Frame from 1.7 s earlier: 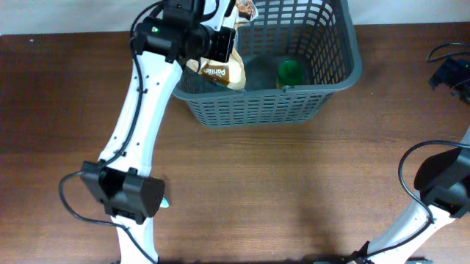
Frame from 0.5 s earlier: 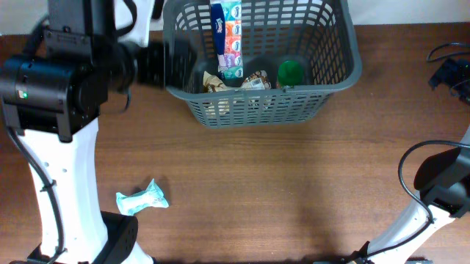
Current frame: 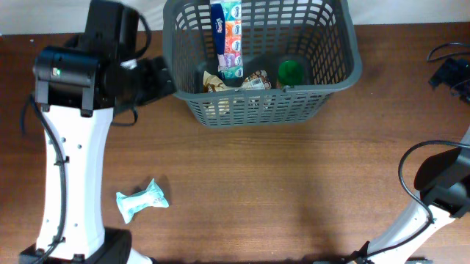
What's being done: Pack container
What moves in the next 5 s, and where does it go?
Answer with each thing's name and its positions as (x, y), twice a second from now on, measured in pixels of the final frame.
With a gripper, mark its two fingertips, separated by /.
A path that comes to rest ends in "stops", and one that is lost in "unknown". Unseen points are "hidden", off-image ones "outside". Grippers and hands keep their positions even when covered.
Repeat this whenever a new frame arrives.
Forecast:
teal packet: (142, 200) (142, 200) (142, 200) (142, 200) (142, 200) (143, 201) (135, 185) (146, 130) (209, 59) (242, 32) (235, 67)
robot's left gripper: (120, 108)/(163, 87) (150, 203)/(144, 168) (155, 216)/(147, 184) (153, 204)/(143, 171) (148, 227)/(134, 198) (144, 219)/(135, 199) (138, 210)/(138, 209) (60, 66)/(59, 65) outside (237, 5)/(238, 5) (231, 41)/(233, 41)

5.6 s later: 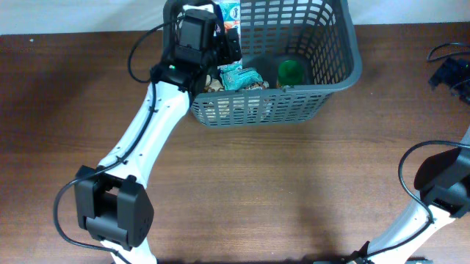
robot's left gripper: (205, 40)/(236, 36) (168, 27)/(209, 20) (130, 93)/(179, 90) (101, 165)/(154, 159) (73, 252)/(122, 248) outside/(128, 262) (94, 243)/(143, 245) (113, 199)/(163, 213) (121, 181)/(170, 196) (128, 156)/(175, 170) (126, 151)/(171, 160)

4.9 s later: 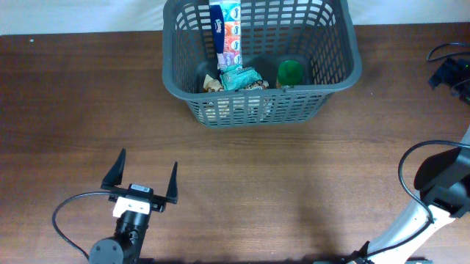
robot's left gripper: (128, 151)/(174, 161) (127, 154)/(170, 160) (132, 160)/(172, 166) stops
robot's right gripper: (438, 89)/outside (438, 89)/outside (438, 89)/outside (438, 89)/outside (438, 89)/outside (444, 85)/outside outside (447, 21)/outside (412, 68)/(458, 85) (388, 107)/(431, 119) (367, 131)/(412, 134)

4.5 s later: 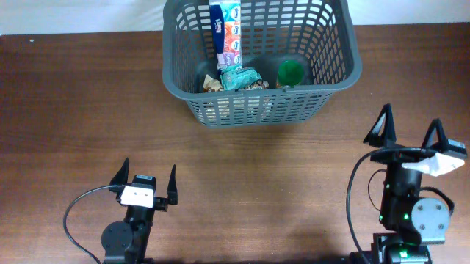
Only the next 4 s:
robot's right gripper: (388, 107)/(431, 119) (367, 131)/(412, 134) (358, 137)/(402, 139) (352, 146)/(395, 147) (337, 155)/(376, 154) (335, 158)/(373, 157) stops

